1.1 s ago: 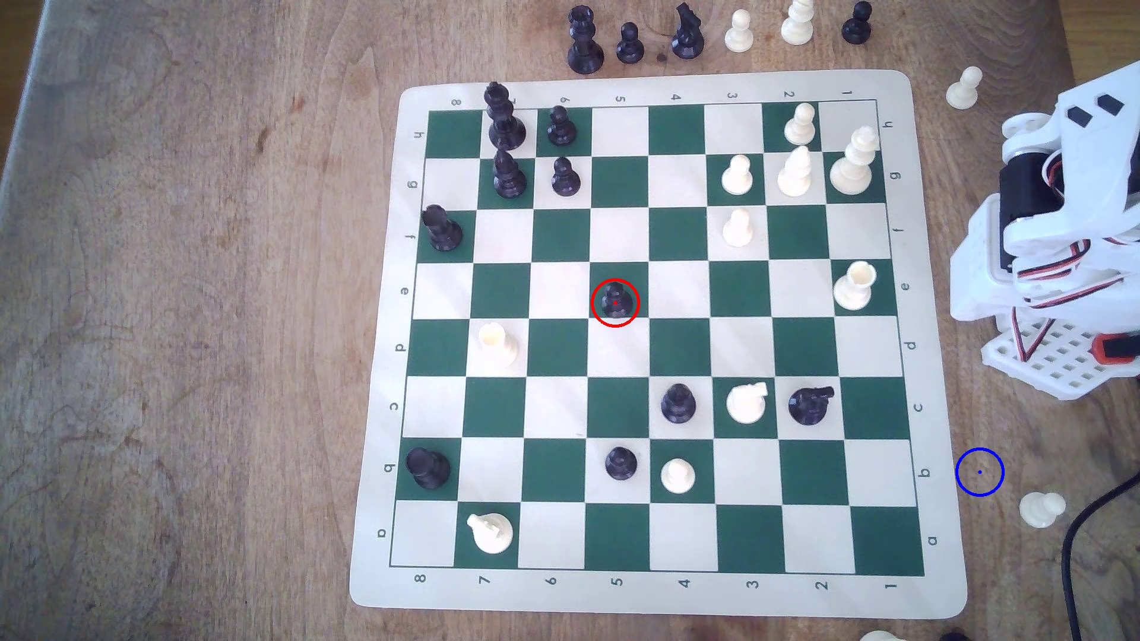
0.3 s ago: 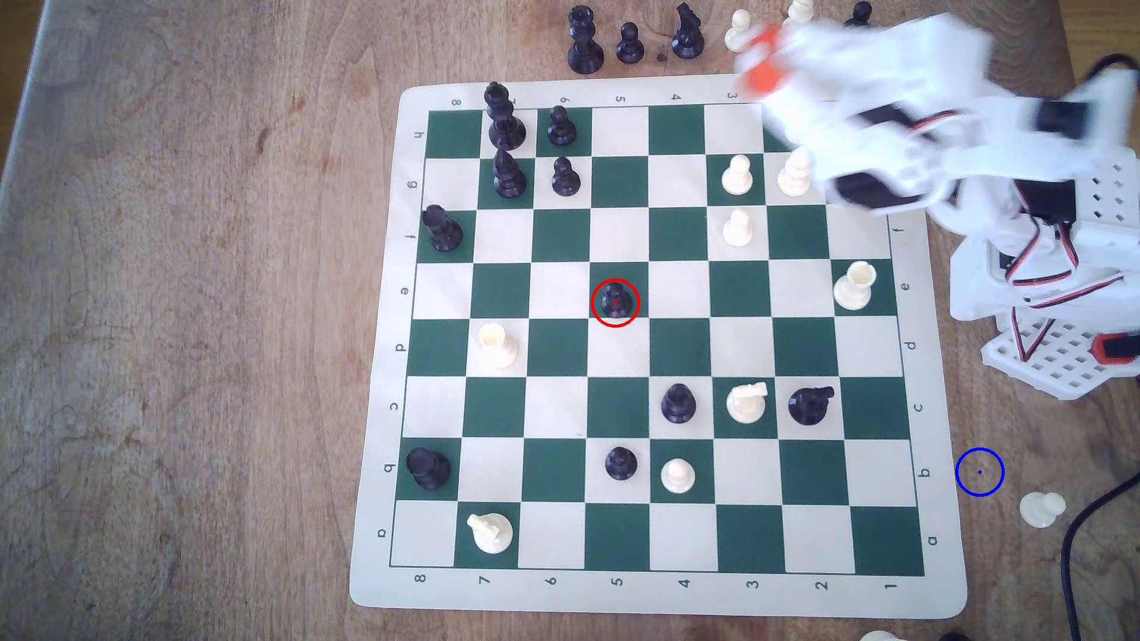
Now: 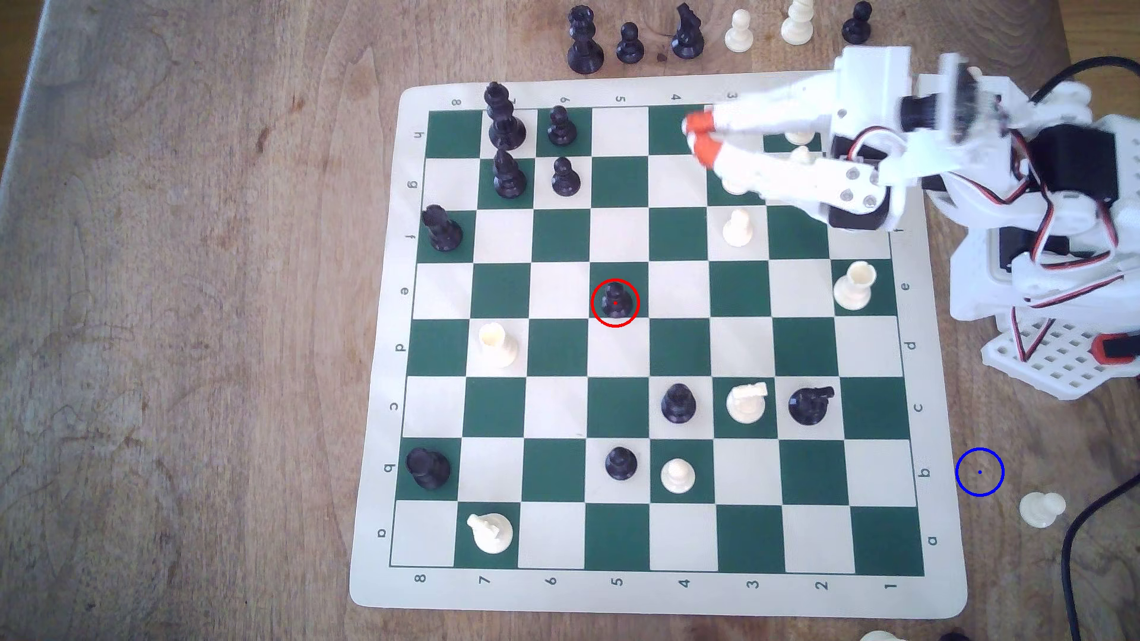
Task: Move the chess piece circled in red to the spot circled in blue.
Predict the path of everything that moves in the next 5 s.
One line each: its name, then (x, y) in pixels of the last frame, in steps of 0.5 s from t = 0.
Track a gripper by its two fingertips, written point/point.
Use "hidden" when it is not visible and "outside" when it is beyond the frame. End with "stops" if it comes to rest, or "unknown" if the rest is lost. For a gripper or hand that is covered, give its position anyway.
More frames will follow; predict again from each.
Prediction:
black chess pawn: (615, 299) (615, 299) (615, 299) (615, 299) hidden hidden hidden hidden (721, 367) hidden (996, 552)
gripper: (689, 134)/(689, 134) (662, 174)/(661, 191) (638, 218)/(635, 235) (613, 251)/(610, 277) (597, 274)/(593, 301) (599, 281)/(596, 309) (602, 285)/(600, 299) (617, 283)/(617, 293) (704, 344)/(707, 355) (866, 530)/(877, 539) (990, 567)/(1003, 570)

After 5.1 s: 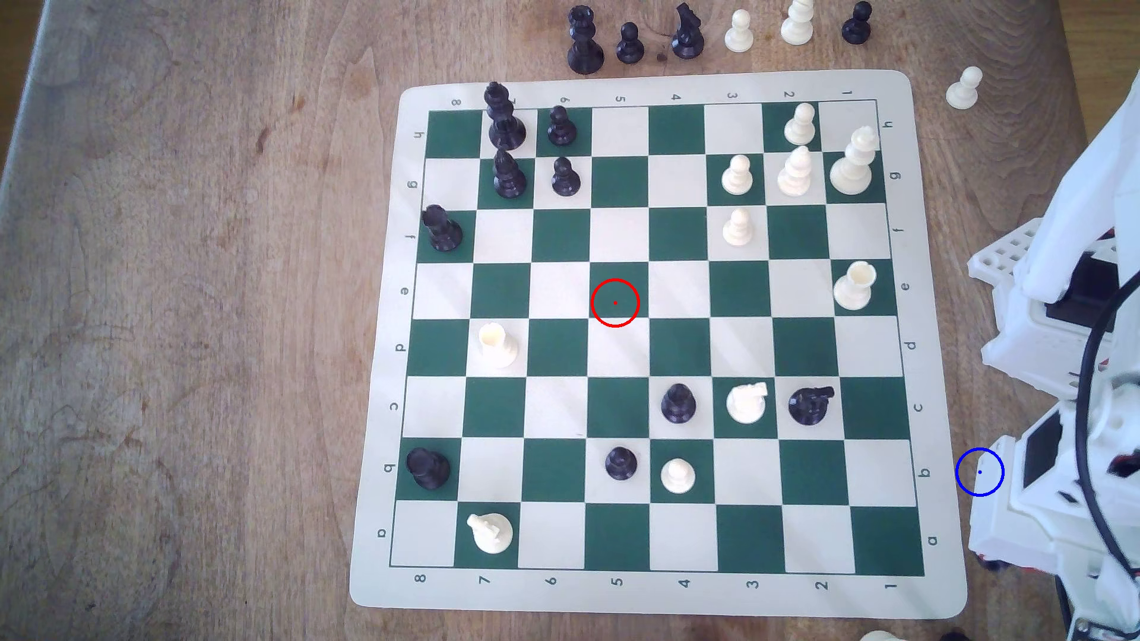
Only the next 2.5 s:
gripper: (995, 564)/(1009, 566) (1000, 529)/(1013, 530) (987, 508)/(999, 509) (979, 497)/(990, 498) (978, 488)/(992, 490) (974, 481)/(1000, 484)

